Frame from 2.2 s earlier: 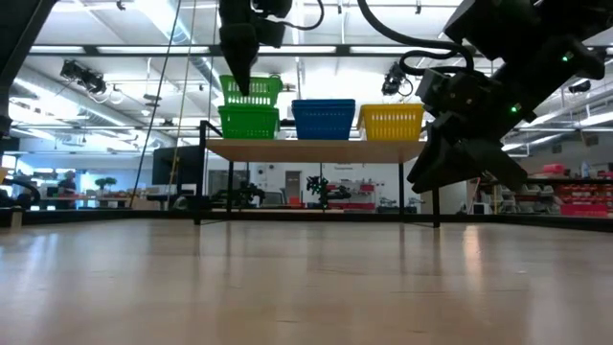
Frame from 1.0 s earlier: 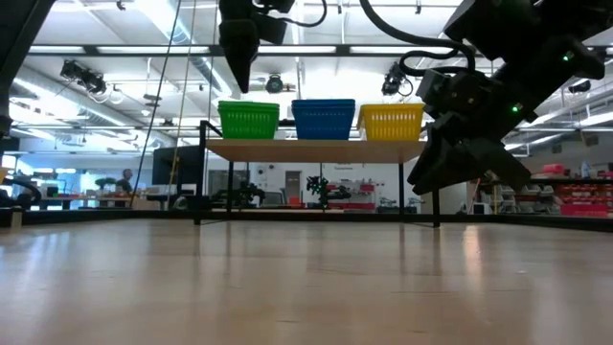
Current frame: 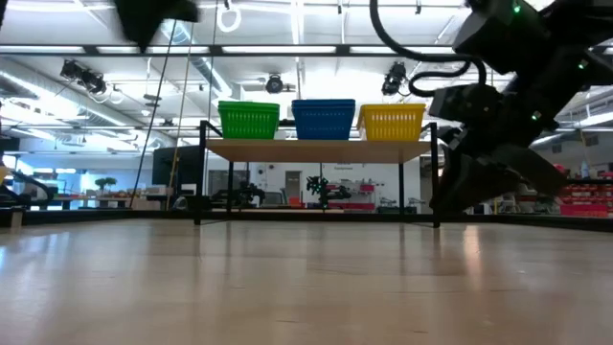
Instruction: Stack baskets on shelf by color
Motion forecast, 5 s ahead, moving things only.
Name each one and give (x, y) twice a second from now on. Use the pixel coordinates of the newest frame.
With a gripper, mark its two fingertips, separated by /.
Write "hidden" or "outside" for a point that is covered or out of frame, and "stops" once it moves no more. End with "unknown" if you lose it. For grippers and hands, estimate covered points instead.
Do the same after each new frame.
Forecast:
yellow plastic basket: hidden hidden hidden hidden hidden hidden hidden (29, 204) (126, 197) (261, 179) (322, 160)
robot's left gripper: (147, 52)/(135, 39) outside outside outside outside outside outside outside outside (214, 216)/(214, 216) (262, 202)/(262, 202)
robot's right gripper: (440, 213)/(434, 206) (449, 221)/(442, 214) (450, 222)/(444, 215) (451, 222)/(444, 216) (451, 222)/(445, 216) (451, 222)/(445, 216) (452, 223)/(446, 217) (453, 223)/(446, 217) (452, 223)/(446, 217) (468, 233)/(461, 227) (468, 216)/(461, 212)

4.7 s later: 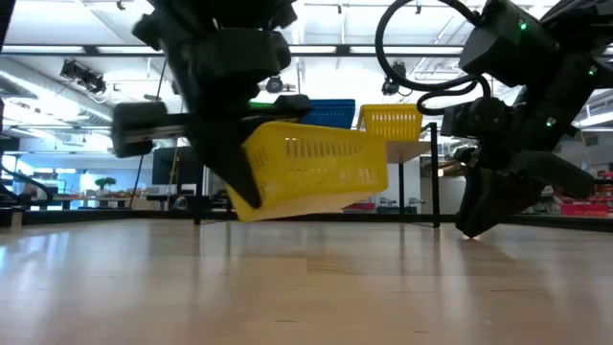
yellow plastic basket: (306, 170) (332, 153) (329, 130) (356, 67) (357, 59) (364, 61) (375, 71) (377, 97) (377, 127) (392, 168) (421, 189)
robot's left gripper: (256, 204)/(255, 204) (272, 190)/(271, 190) (254, 168)/(253, 168) (270, 90)/(269, 90) (273, 82)/(271, 82) (283, 41)/(273, 41) (317, 89)/(276, 82) (322, 145)/(292, 136) (330, 167)/(326, 166) (286, 195)/(285, 195) (260, 204)/(260, 205)
robot's right gripper: (471, 234)/(464, 229) (449, 181)/(442, 180) (445, 77)/(426, 77) (448, 59)/(423, 61) (457, 38)/(422, 42) (448, 30)/(445, 30) (454, 44)/(451, 44) (452, 79)/(449, 79) (430, 103)/(428, 103) (425, 157)/(424, 157) (448, 188)/(447, 188)

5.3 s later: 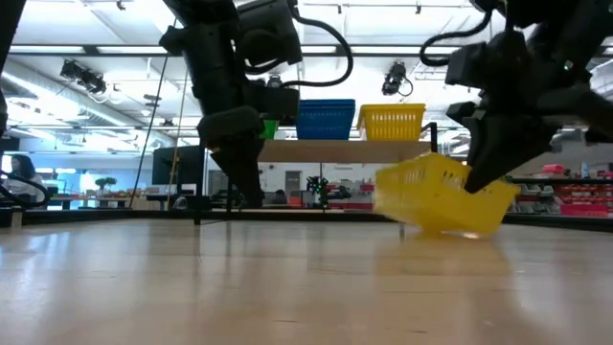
yellow plastic basket: (443, 195) (443, 201) (443, 207) (441, 192) (436, 165) (432, 137) (408, 85) (387, 49) (390, 77) (388, 84) (387, 85)
robot's left gripper: (258, 204)/(257, 206) (257, 203)/(256, 205) (257, 203)/(257, 205) (257, 203)/(257, 205) (262, 201)/(262, 204) (262, 201)/(263, 203) (263, 201)/(264, 203) (286, 191)/(287, 192) stops
robot's right gripper: (472, 189)/(470, 188) (480, 188)/(464, 184) (506, 200)/(482, 194) (494, 206)/(479, 202) (496, 220)/(495, 220) (462, 160)/(462, 160) (421, 39)/(421, 39) (396, 53)/(396, 53) (401, 85)/(401, 85) stops

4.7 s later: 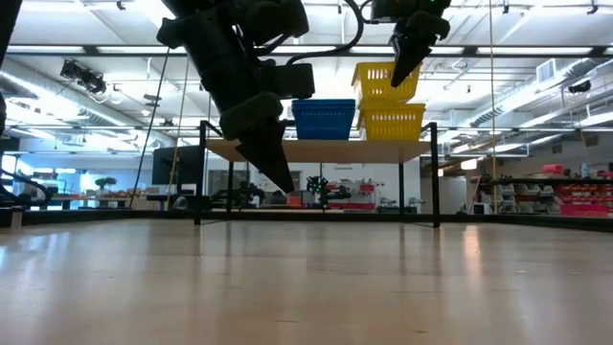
yellow plastic basket: (387, 84) (387, 86) (388, 89) (388, 95) (389, 97) (390, 98) (390, 98) (391, 102) (392, 108) (393, 114) (393, 114)
robot's left gripper: (289, 187)/(290, 189) (289, 187)/(290, 189) (289, 187)/(290, 189) (289, 186)/(291, 189) (289, 186)/(291, 189) (297, 185)/(299, 187) stops
robot's right gripper: (396, 84)/(396, 84) (397, 87)/(397, 87) (397, 87)/(397, 87) (398, 97)/(398, 97) (399, 97)/(399, 97) stops

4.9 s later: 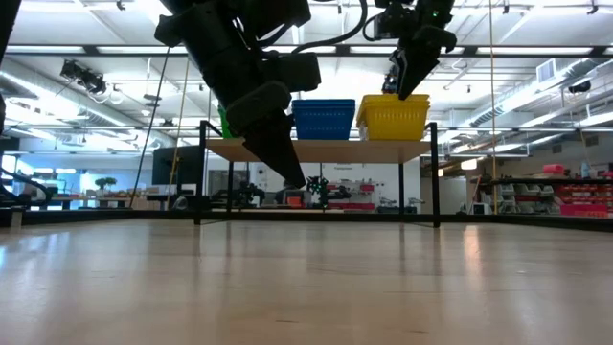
robot's left gripper: (299, 182)/(302, 184) (299, 182)/(302, 184) (299, 182)/(302, 184) (303, 180)/(306, 182) (281, 149)/(282, 151) (265, 69)/(266, 68) (252, 32)/(253, 29) (247, 37)/(249, 33) stops
robot's right gripper: (404, 97)/(401, 98) (404, 98)/(401, 99) (408, 97)/(404, 99) (395, 74)/(394, 77) (353, 55)/(353, 57) (339, 87)/(339, 87) (320, 102)/(320, 103) stops

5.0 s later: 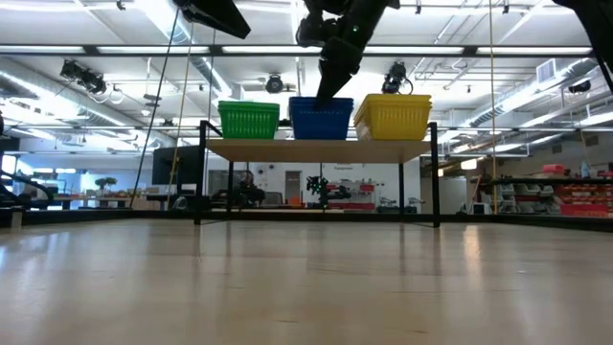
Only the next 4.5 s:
robot's left gripper: (247, 37)/(250, 33) (245, 43)/(248, 41) (247, 77)/(249, 78) (255, 106)/(256, 108) (256, 112)/(256, 114) (250, 115)/(249, 117) (239, 119)/(237, 121) (239, 117)/(237, 119) (244, 79)/(243, 78) (216, 33)/(215, 27)
robot's right gripper: (317, 104)/(317, 105) (312, 85)/(312, 86) (352, 44)/(350, 51) outside/(397, 11) (434, 16)/(428, 28) (440, 9)/(434, 21) (439, 8)/(433, 21) (438, 8)/(432, 20) (432, 4)/(427, 17) outside

